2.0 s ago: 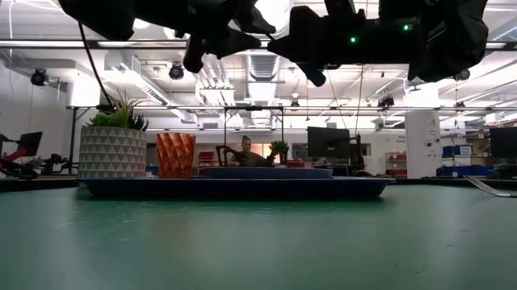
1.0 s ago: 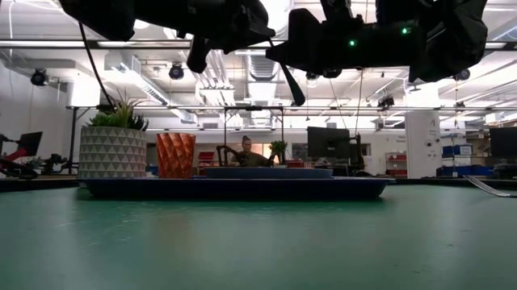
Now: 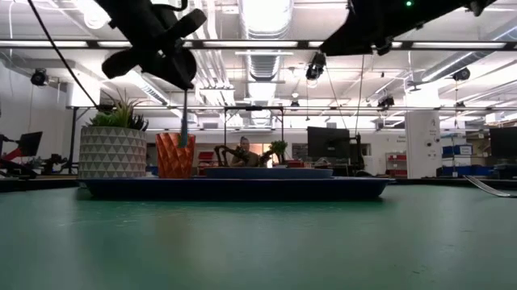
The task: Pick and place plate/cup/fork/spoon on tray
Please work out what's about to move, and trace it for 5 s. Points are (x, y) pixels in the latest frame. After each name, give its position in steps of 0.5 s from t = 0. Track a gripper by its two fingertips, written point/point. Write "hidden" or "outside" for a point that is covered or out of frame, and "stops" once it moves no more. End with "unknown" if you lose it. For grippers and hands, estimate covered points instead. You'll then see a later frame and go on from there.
blue-handled spoon: (185, 111) (152, 130) (153, 135) (155, 155) (158, 162) hidden hidden hidden hidden hidden hidden
left gripper: (192, 87)/(187, 89) (174, 122)/(167, 122) (171, 131)/(165, 131) (167, 155)/(162, 154) (167, 160)/(162, 159) (166, 168)/(160, 167) (165, 176)/(158, 175) (170, 174)/(162, 174) (194, 134)/(187, 134) (215, 101)/(210, 102) (225, 97)/(221, 100)
right gripper: (319, 48)/(326, 55) (330, 57)/(334, 62) (331, 61)/(335, 66) (334, 67)/(338, 71) (334, 67)/(338, 72) (335, 68)/(338, 73) (336, 69)/(339, 73) (336, 70)/(339, 75) (336, 72)/(338, 77) (350, 75)/(355, 81) (422, 86)/(444, 93)

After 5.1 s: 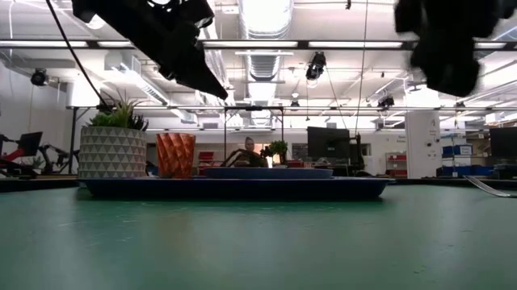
orange-handled fork: (498, 190) (498, 190) (498, 190) (498, 190) (498, 190) hidden hidden (325, 70) (288, 60) (276, 54) (270, 53)
left gripper: (227, 96)/(224, 99) (253, 52)/(250, 56) (252, 54)/(249, 58) (251, 56)/(248, 61) (251, 55)/(248, 60) (252, 54)/(249, 59) (253, 52)/(250, 57) (253, 51)/(250, 56) (255, 49)/(251, 55) (261, 44)/(255, 51) (267, 45)/(261, 51)
right gripper: (436, 89)/(462, 95) (502, 158)/(515, 160) (508, 168)/(515, 171) (513, 177)/(515, 182) (515, 185)/(515, 190) (512, 171)/(515, 175) (411, 106)/(414, 111) (318, 50)/(320, 56) (285, 34)/(287, 41) (277, 30)/(280, 37) (273, 23)/(278, 33)

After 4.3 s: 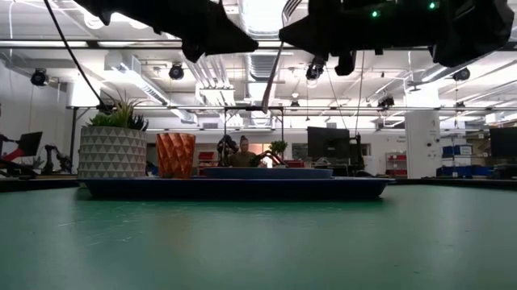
orange-handled fork: (278, 55) (272, 54) (267, 52) (247, 44) (227, 22) (227, 21) (228, 23) (228, 27) (259, 53) (319, 122) (342, 153)
left gripper: (258, 43)/(253, 51) (264, 45)/(259, 51) (270, 46)/(265, 51) (256, 39)/(252, 44) (235, 10)/(231, 16) (235, 5)/(230, 12) (236, 8)/(232, 15) (237, 10)/(232, 21) (224, 26)/(221, 38) (215, 24)/(212, 37) (214, 26)/(211, 38)
right gripper: (279, 32)/(280, 39) (274, 26)/(278, 34) (270, 19)/(277, 30) (275, 6)/(282, 21) (270, 9)/(274, 16) (234, 4)/(241, 11) (225, 2)/(232, 9) (225, 5)/(230, 10) (252, 38)/(255, 43) (307, 114)/(312, 118) (333, 151)/(338, 154)

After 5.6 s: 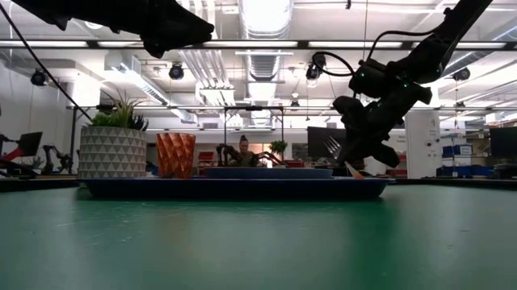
orange-handled fork: (343, 160) hidden hidden hidden hidden hidden hidden hidden hidden hidden (337, 181)
light blue plate: (268, 174) (268, 174) (268, 174) (268, 174) (268, 174) (268, 174) (268, 174) (268, 174) (266, 174) (259, 174) (253, 174)
left gripper: (214, 27)/(211, 39) (214, 27)/(211, 39) (215, 30)/(211, 42) (219, 48)/(214, 57) (242, 109)/(238, 113) (240, 156)/(234, 157) (238, 156)/(232, 157) (241, 158)/(235, 161) (226, 166)/(220, 168) (207, 168)/(201, 169) (195, 148)/(191, 151)
right gripper: (336, 161)/(342, 164) (333, 159)/(345, 164) (328, 148)/(336, 151) (330, 158)/(336, 160) (325, 145)/(331, 149) (325, 116)/(330, 121) (321, 93)/(325, 98) (317, 86)/(321, 92) (318, 85)/(321, 91) (318, 85)/(322, 91) (322, 90)/(326, 95)

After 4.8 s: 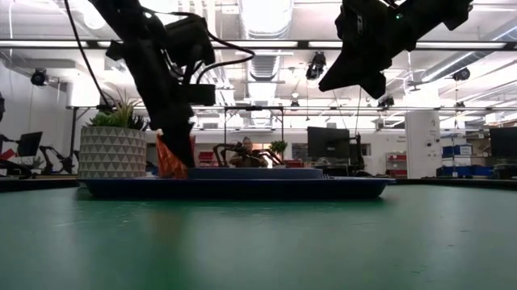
left gripper: (195, 168)/(191, 169) (195, 119)/(191, 123) (172, 82)/(168, 88) (143, 65)/(139, 72) (132, 65)/(128, 71) (131, 76)/(128, 81) (134, 97)/(131, 104) (136, 116)/(133, 122) (134, 135)/(130, 141) (130, 151)/(125, 158) (126, 166)/(120, 172)
right gripper: (318, 85)/(322, 91) (327, 96)/(332, 101) (354, 92)/(359, 97) (384, 79)/(388, 85) (401, 69)/(405, 74) (410, 64)/(413, 69) (409, 68)/(413, 73) (408, 72)/(412, 77) stops

